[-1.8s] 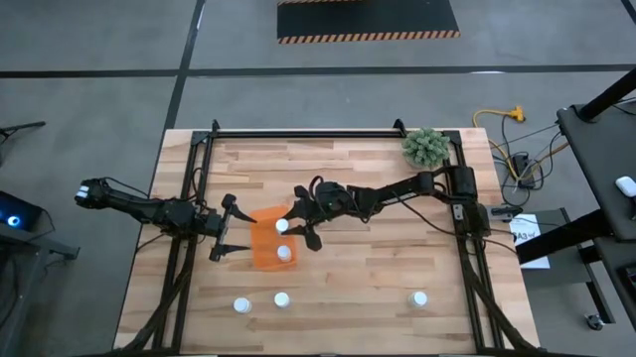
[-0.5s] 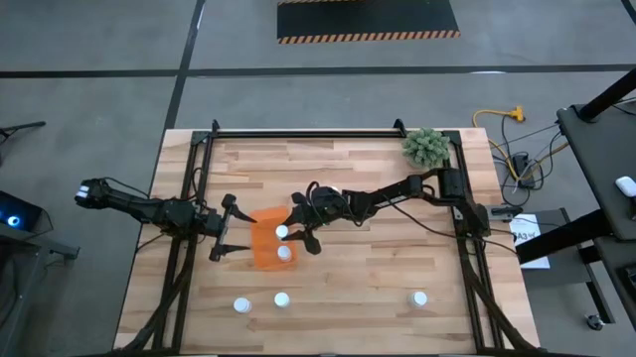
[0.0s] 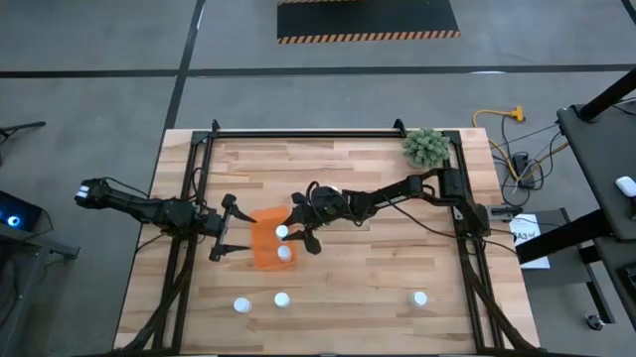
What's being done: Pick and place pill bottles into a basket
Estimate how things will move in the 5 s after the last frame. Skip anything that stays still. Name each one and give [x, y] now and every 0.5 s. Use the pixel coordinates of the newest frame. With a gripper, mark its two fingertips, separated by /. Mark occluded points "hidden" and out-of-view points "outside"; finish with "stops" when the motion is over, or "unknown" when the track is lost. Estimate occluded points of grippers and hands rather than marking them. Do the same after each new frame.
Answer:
robot's right gripper: [281, 238]/[279, 229] [282, 239]/[280, 231] [282, 240]/[280, 231] [282, 240]/[280, 231] [282, 241]/[280, 232] [283, 241]/[280, 232] [283, 242]/[280, 232] [283, 243]/[280, 231] [283, 243]/[280, 230] [282, 245]/[278, 233] [291, 255]/[285, 242]

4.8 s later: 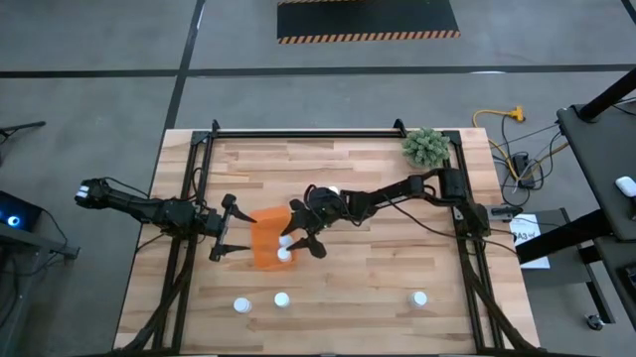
robot's right gripper: [286, 249]/[281, 236] [301, 271]/[294, 259] [325, 277]/[318, 263] [367, 281]/[357, 268] [390, 283]/[379, 271] [411, 289]/[397, 280] [424, 299]/[409, 292] [427, 304]/[412, 297] stops

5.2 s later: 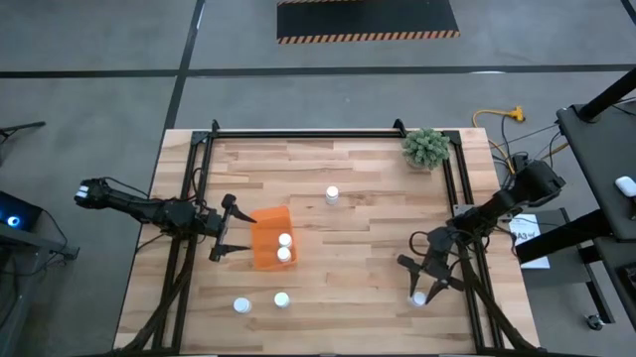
white pill bottle: [417, 299] [413, 301] [392, 285] [361, 257] [330, 228] [316, 213] [296, 219] [292, 220] [290, 219] [286, 220] [284, 218]
robot's right gripper: [424, 305]/[410, 298] [417, 307]/[407, 302] [402, 307]/[393, 302] [353, 281]/[348, 271] [322, 231]/[324, 222] [311, 216]/[313, 208] [292, 223]/[293, 213] [289, 223]/[289, 214] [287, 224]/[285, 214] [281, 225]/[280, 216] [280, 224]/[278, 215]

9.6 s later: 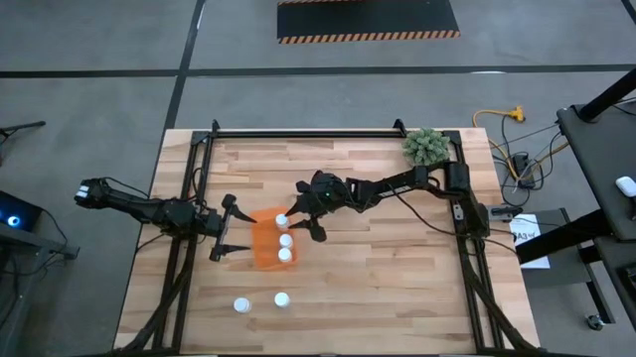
robot's right gripper: [288, 227]/[285, 217] [302, 217]/[301, 207] [328, 199]/[330, 189] [333, 196]/[335, 187] [331, 196]/[333, 187] [331, 194]/[334, 185] [330, 197]/[334, 183] [327, 197]/[331, 183] [328, 196]/[331, 186] [328, 194]/[330, 187] [322, 198]/[323, 190]

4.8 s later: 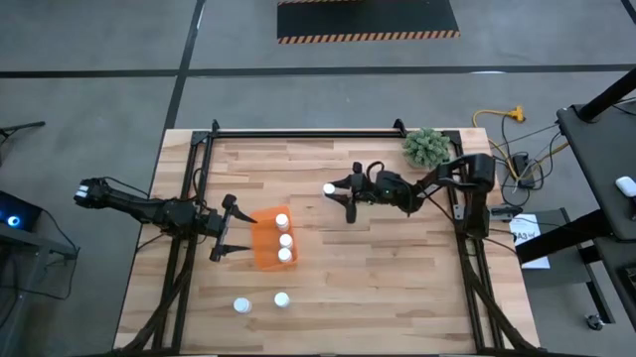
white pill bottle: [329, 191] [314, 203] [299, 214] [279, 227] [269, 230] [265, 226] [264, 220] stops
robot's right gripper: [325, 193]/[326, 186] [314, 208]/[314, 200] [297, 221]/[295, 212] [277, 231]/[275, 222] [264, 235]/[262, 226] [263, 229]/[262, 221] [262, 223]/[260, 215] [260, 225]/[258, 217] [259, 226]/[257, 218] [259, 223]/[258, 214] [259, 222]/[258, 212]

